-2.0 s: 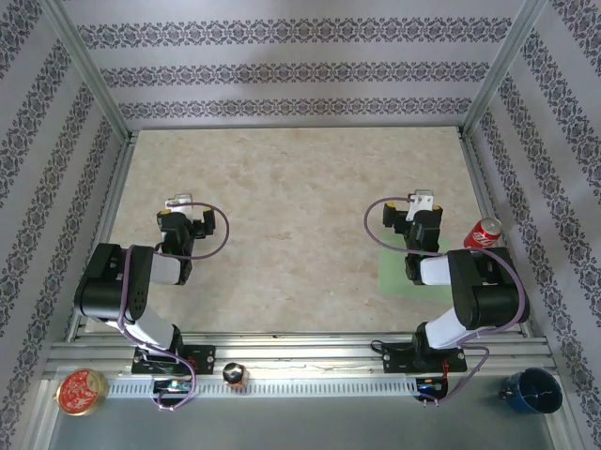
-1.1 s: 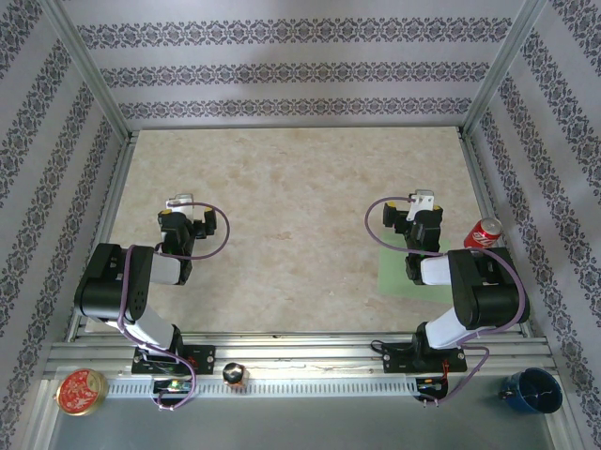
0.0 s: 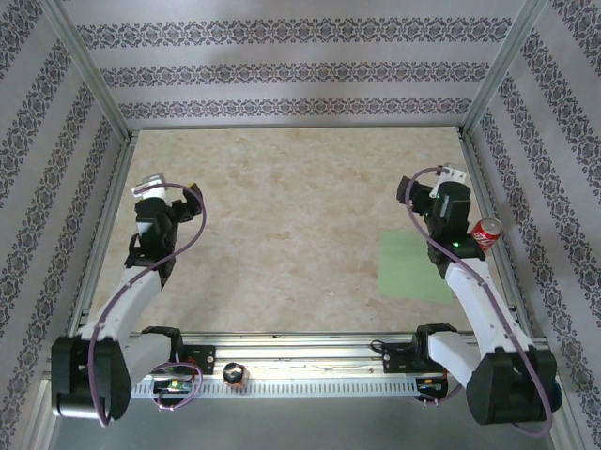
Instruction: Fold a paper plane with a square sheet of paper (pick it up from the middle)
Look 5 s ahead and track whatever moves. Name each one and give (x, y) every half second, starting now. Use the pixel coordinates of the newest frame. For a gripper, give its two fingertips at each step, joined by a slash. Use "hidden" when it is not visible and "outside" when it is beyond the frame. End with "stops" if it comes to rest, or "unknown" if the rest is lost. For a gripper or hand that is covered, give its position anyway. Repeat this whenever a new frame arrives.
green square paper sheet: (415, 265) (415, 265) (415, 265) (413, 264) (378, 254) (347, 251) (342, 250) (332, 250) (313, 251) stops
robot's left gripper: (156, 196)/(189, 186) (207, 216)/(230, 205) (256, 233)/(282, 230) (253, 232)/(283, 230) (233, 226)/(266, 223) (228, 228)/(260, 225) (258, 225)/(287, 220) (258, 227)/(287, 221) (261, 229)/(286, 223) (275, 227)/(295, 222) (303, 246)/(322, 243)
robot's right gripper: (410, 179)/(444, 189) (393, 236)/(419, 256) (386, 249)/(412, 269) (375, 253)/(402, 271) (340, 248)/(369, 261) (301, 240)/(328, 253) (326, 234)/(354, 246) (314, 243)/(341, 254) (293, 239)/(319, 253) (317, 218)/(341, 235) (350, 226)/(372, 246)

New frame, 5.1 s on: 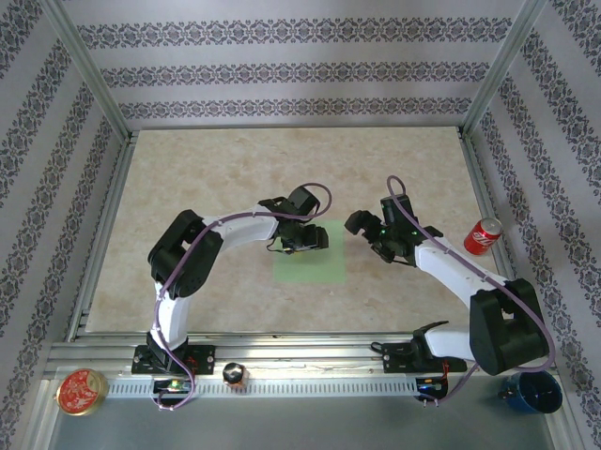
green square paper sheet: (309, 251) (304, 250) (285, 247) (284, 247) (284, 247) (284, 247) (285, 247) (285, 247) (285, 247) (290, 243) (302, 237)
robot's left gripper: (302, 249)/(322, 246) (297, 249)/(317, 247) (279, 245)/(300, 245) (274, 226)/(296, 226) (271, 240)/(295, 241) (272, 244)/(296, 245) (272, 246)/(297, 247) (273, 247)/(296, 247) (276, 247)/(293, 248) (281, 239)/(293, 239) (300, 224)/(311, 220)
robot's right gripper: (350, 226)/(373, 245) (347, 228)/(370, 247) (329, 223)/(355, 238) (331, 224)/(357, 238) (333, 227)/(359, 241) (331, 229)/(357, 242) (332, 229)/(358, 243) (334, 229)/(359, 243) (334, 229)/(359, 242) (337, 223)/(363, 238) (350, 217)/(374, 234)

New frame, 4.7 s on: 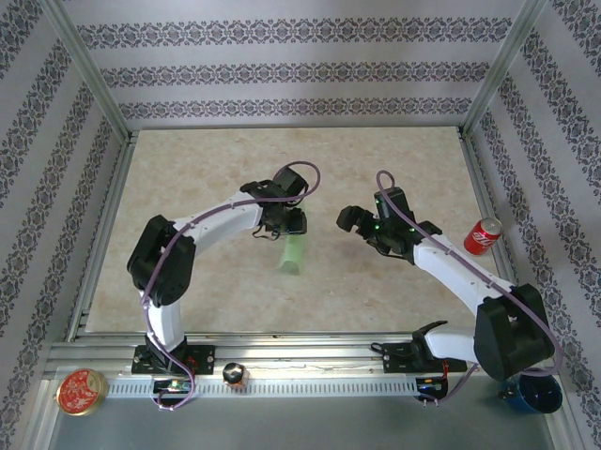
green square paper sheet: (294, 240) (307, 235) (312, 236) (315, 240) (341, 236) (370, 235) (373, 238) (340, 246) (319, 252) stops
robot's left gripper: (288, 230)/(300, 230) (298, 228)/(307, 223) (300, 233)/(308, 227) (289, 242)/(300, 236) (284, 242)/(296, 236) (285, 241)/(297, 235) (280, 228)/(294, 223) (268, 228)/(283, 225) (267, 226)/(284, 222) (301, 239)/(324, 241) (303, 246)/(326, 249)
robot's right gripper: (343, 220)/(368, 235) (346, 215)/(367, 231) (335, 215)/(352, 230) (324, 223)/(340, 236) (324, 227)/(338, 238) (350, 211)/(367, 219) (364, 228)/(382, 235) (318, 245)/(336, 248) (317, 231)/(334, 238) (360, 230)/(377, 243) (359, 231)/(377, 244)

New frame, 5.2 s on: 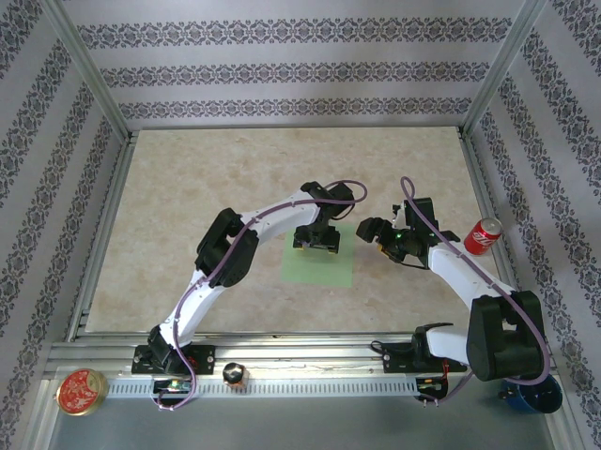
green square paper sheet: (318, 253) (318, 253) (318, 253) (315, 253) (315, 247) (308, 244) (305, 247) (304, 249) (300, 250) (296, 250) (294, 251)
robot's left gripper: (304, 248)/(327, 251) (304, 249)/(327, 253) (305, 250)/(326, 253) (307, 250)/(318, 252) (306, 238)/(316, 238) (298, 234)/(305, 230) (293, 245)/(301, 240) (285, 251)/(296, 247) (279, 251)/(292, 247) (274, 250)/(285, 247) (271, 251)/(283, 249)
robot's right gripper: (359, 232)/(377, 246) (358, 233)/(377, 247) (359, 234)/(378, 248) (360, 233)/(378, 248) (360, 230)/(378, 246) (335, 226)/(350, 238) (316, 235)/(325, 242) (309, 241)/(318, 246) (308, 242)/(317, 248) (304, 244)/(311, 248) (300, 246)/(305, 249)

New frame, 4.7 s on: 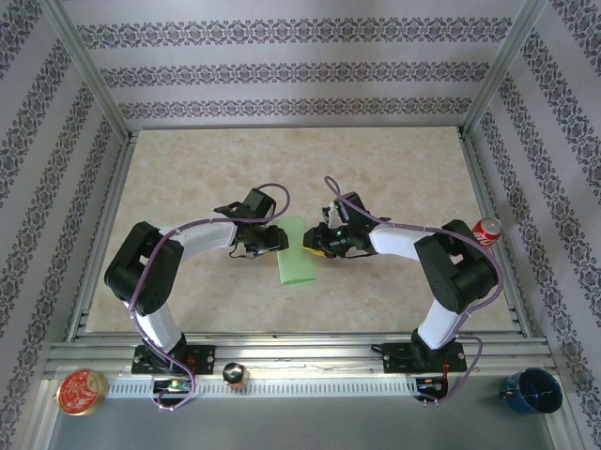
robot's right gripper: (302, 245)/(309, 249) (299, 251)/(303, 253) (299, 253)/(303, 255) (298, 249)/(302, 252) (320, 234)/(325, 237) (320, 235)/(325, 239) (318, 239)/(323, 243) stops

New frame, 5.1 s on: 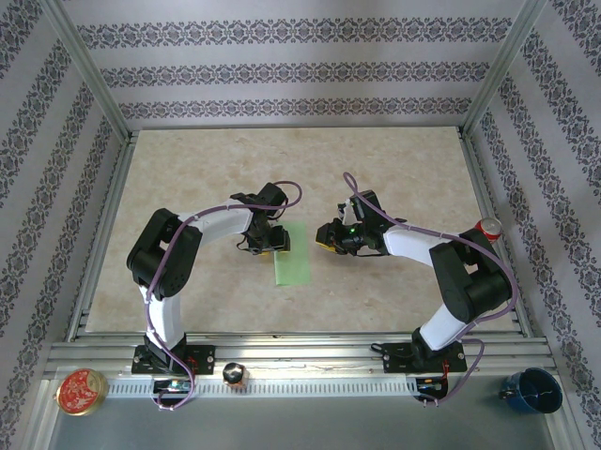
robot's left gripper: (269, 252)/(284, 251) (269, 252)/(285, 251) (269, 252)/(285, 251) (269, 252)/(285, 251) (269, 252)/(285, 251) (269, 252)/(286, 250) (276, 233)/(283, 230) (290, 239)/(290, 239) (283, 253)/(284, 253) (286, 247)/(286, 247) (285, 264)/(285, 264)
robot's right gripper: (315, 240)/(321, 244) (315, 240)/(321, 244) (310, 244)/(311, 245) (300, 247)/(301, 247) (294, 251)/(294, 251) (296, 253)/(296, 253) (299, 252)/(299, 252) stops

